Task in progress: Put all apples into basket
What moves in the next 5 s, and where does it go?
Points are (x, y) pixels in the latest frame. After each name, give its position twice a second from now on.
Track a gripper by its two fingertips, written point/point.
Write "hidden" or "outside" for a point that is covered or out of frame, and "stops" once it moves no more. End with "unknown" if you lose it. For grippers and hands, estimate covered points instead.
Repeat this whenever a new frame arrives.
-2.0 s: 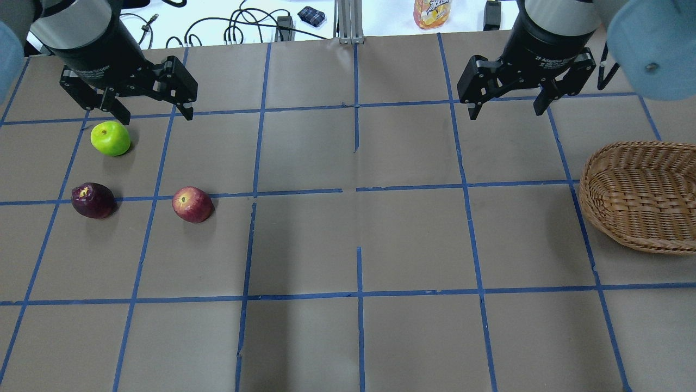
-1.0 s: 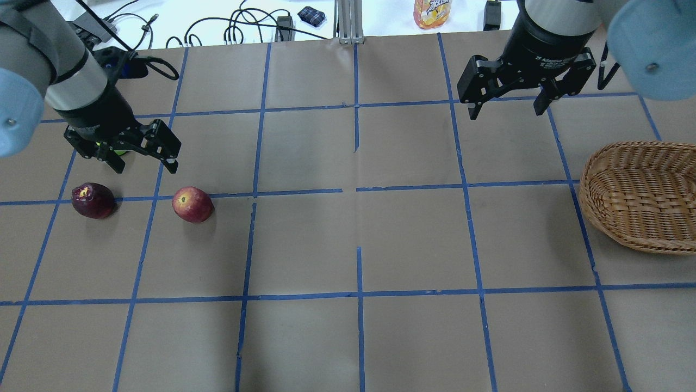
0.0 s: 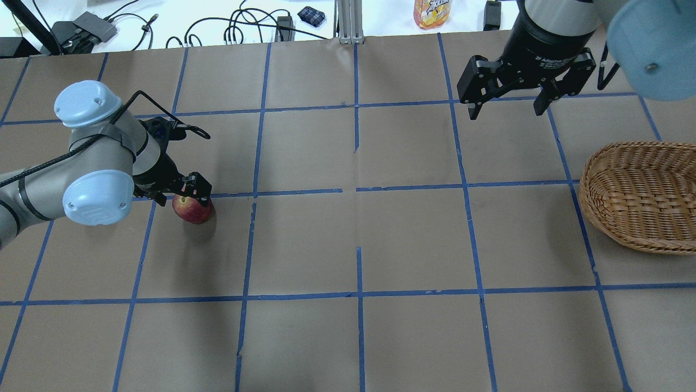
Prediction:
red apple: (193, 205) (193, 205) (193, 205) (223, 194) (288, 169) (348, 170) stops
robot's left gripper: (166, 203)/(205, 203) (173, 204)/(210, 205) (176, 206)/(212, 206) (185, 200)/(215, 197) (271, 175)/(301, 165) (335, 175)/(364, 166) (331, 169)/(366, 161) (248, 142)/(287, 135) (114, 159)/(154, 156) (60, 181)/(99, 181) (58, 191)/(95, 192)
robot's right gripper: (472, 115)/(532, 111) (472, 115)/(532, 111) (472, 115)/(532, 111) (472, 115)/(532, 111) (472, 115)/(532, 111) (472, 115)/(532, 111) (472, 115)/(532, 111) (453, 103)/(510, 102) (373, 115)/(417, 118) (333, 152)/(372, 155) (331, 166)/(368, 167)

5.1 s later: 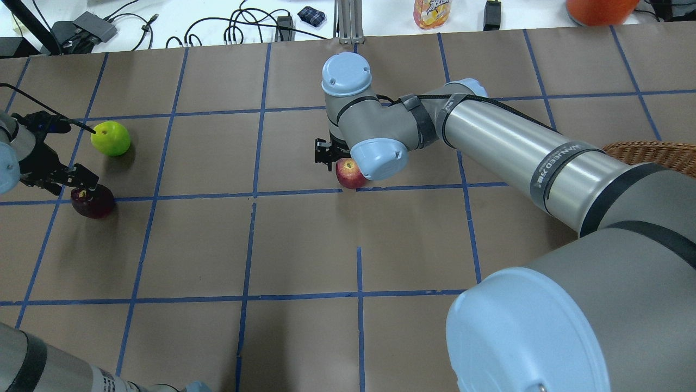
red apple: (352, 172) (350, 172) (349, 163) (386, 137) (487, 103) (612, 117) (690, 159) (693, 184) (688, 193) stops
dark purple apple: (94, 200) (94, 200) (93, 199) (110, 185) (176, 164) (280, 161) (341, 171) (355, 173) stops
robot's left gripper: (61, 192)/(97, 193) (74, 197)/(108, 196) (79, 199)/(110, 199) (83, 186)/(111, 186) (158, 163)/(188, 159) (275, 159)/(305, 150) (326, 172)/(355, 162) (337, 176)/(371, 162) (278, 143)/(313, 128) (154, 137)/(189, 130) (90, 136)/(127, 138)
robot's right gripper: (332, 168)/(369, 169) (334, 171)/(368, 171) (333, 164)/(365, 164) (357, 134)/(390, 136) (460, 101)/(498, 101) (602, 112)/(640, 108) (687, 162)/outside (691, 185)/outside outside (692, 156)/outside (543, 123)/(589, 118)

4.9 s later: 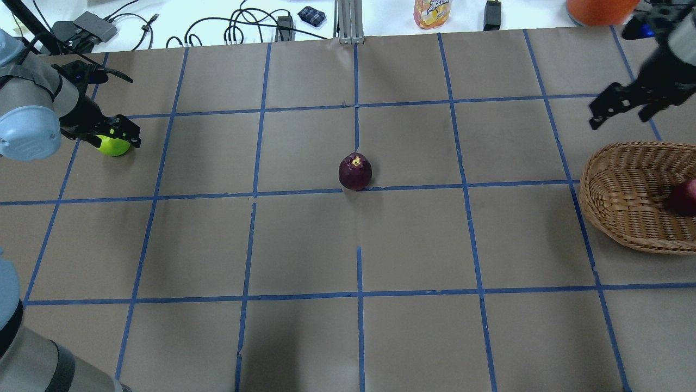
dark purple apple: (355, 172) (355, 172) (355, 172) (355, 172) (355, 172) (363, 162) (437, 156) (557, 157) (645, 184) (664, 191) (666, 194)
green apple: (111, 138) (111, 138) (111, 138) (111, 138) (111, 138) (108, 134) (157, 128) (247, 125) (336, 151) (358, 173) (363, 177)
robot's left gripper: (102, 143)/(139, 143) (75, 127)/(111, 131) (81, 134)/(115, 136) (88, 141)/(120, 141) (95, 139)/(126, 138) (96, 136)/(124, 136) (116, 124)/(146, 121) (227, 128)/(259, 117) (319, 157)/(352, 144) (344, 181)/(376, 168) (330, 167)/(366, 153)
robot's right gripper: (594, 126)/(640, 120) (432, 127)/(477, 129) (341, 146)/(381, 153) (333, 160)/(371, 166) (335, 171)/(372, 177) (341, 166)/(372, 171) (408, 140)/(444, 145) (538, 154)/(576, 152) (627, 191)/(662, 182) (651, 199)/(684, 189) (658, 200)/(693, 188)

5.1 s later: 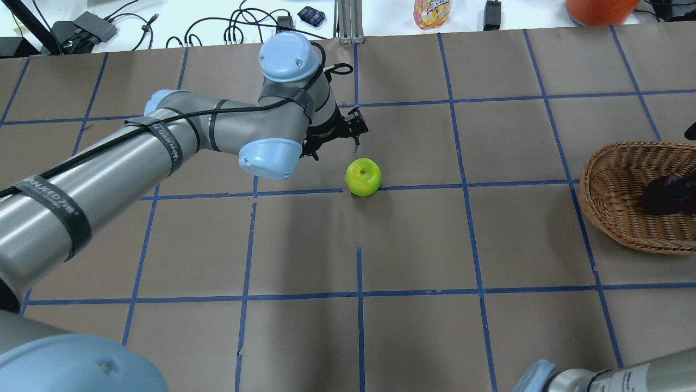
green apple: (363, 177) (363, 177) (363, 177) (363, 177) (363, 177) (364, 175) (367, 171) (384, 167) (491, 167) (597, 167) (639, 180)
robot's left gripper: (318, 157)/(355, 142) (233, 134)/(276, 121) (157, 135)/(212, 124) (147, 143)/(203, 131) (142, 138)/(199, 125) (142, 138)/(199, 126) (137, 135)/(195, 124) (134, 131)/(192, 124) (135, 130)/(193, 123) (136, 131)/(193, 124) (137, 135)/(194, 128)
robot's right gripper: (658, 198)/outside (633, 183)/(672, 173) (519, 165)/(561, 162) (408, 150)/(450, 156) (348, 150)/(387, 157) (341, 167)/(379, 171) (346, 176)/(381, 178) (357, 158)/(392, 160) (451, 144)/(489, 140) (570, 164)/(607, 154) (620, 186)/(651, 172)

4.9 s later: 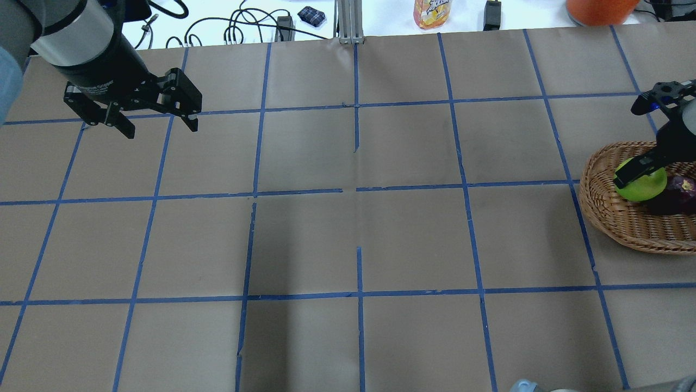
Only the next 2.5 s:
green apple: (641, 179) (635, 182) (626, 189) stops
robot's right gripper: (618, 183)/(650, 169) (619, 185)/(653, 170) (634, 171)/(675, 156) (616, 142)/(671, 135) (511, 120)/(575, 123) (469, 97)/(532, 100)

